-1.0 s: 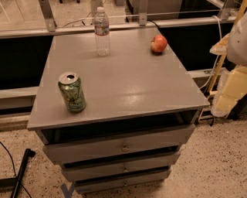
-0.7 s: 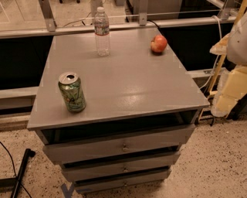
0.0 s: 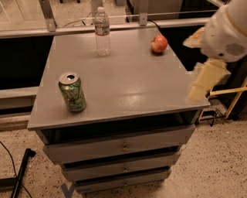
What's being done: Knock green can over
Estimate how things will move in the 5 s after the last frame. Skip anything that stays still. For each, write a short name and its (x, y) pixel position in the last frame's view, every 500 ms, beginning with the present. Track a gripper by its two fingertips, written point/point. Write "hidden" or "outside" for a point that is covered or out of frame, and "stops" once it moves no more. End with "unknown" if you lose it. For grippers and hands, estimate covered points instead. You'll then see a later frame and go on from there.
green can: (72, 92) (72, 92) (72, 92) (72, 92) (72, 92) (72, 92) (72, 92) (70, 92) (63, 89) (57, 70) (52, 51)
robot gripper: (190, 101)/(184, 44) (134, 82)/(134, 27) (118, 81)/(120, 28) (109, 90)/(113, 39) (84, 95)/(96, 47) (66, 99)/(82, 52) (62, 110)/(78, 63) (56, 110)/(71, 70) (47, 92)/(60, 72) (41, 73)/(53, 53) (34, 53)/(46, 34)

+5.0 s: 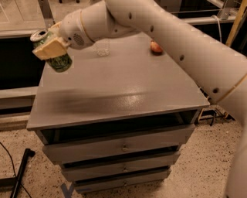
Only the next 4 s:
green can: (52, 51) (64, 51) (77, 65) (86, 71) (96, 76) stops
robot gripper: (34, 53)/(46, 34) (50, 56)/(58, 39) (69, 75)/(73, 59) (79, 83)/(81, 65) (89, 91)/(88, 71) (87, 80)/(86, 59) (85, 68)/(84, 48) (84, 61)/(82, 40) (84, 60)/(83, 39)

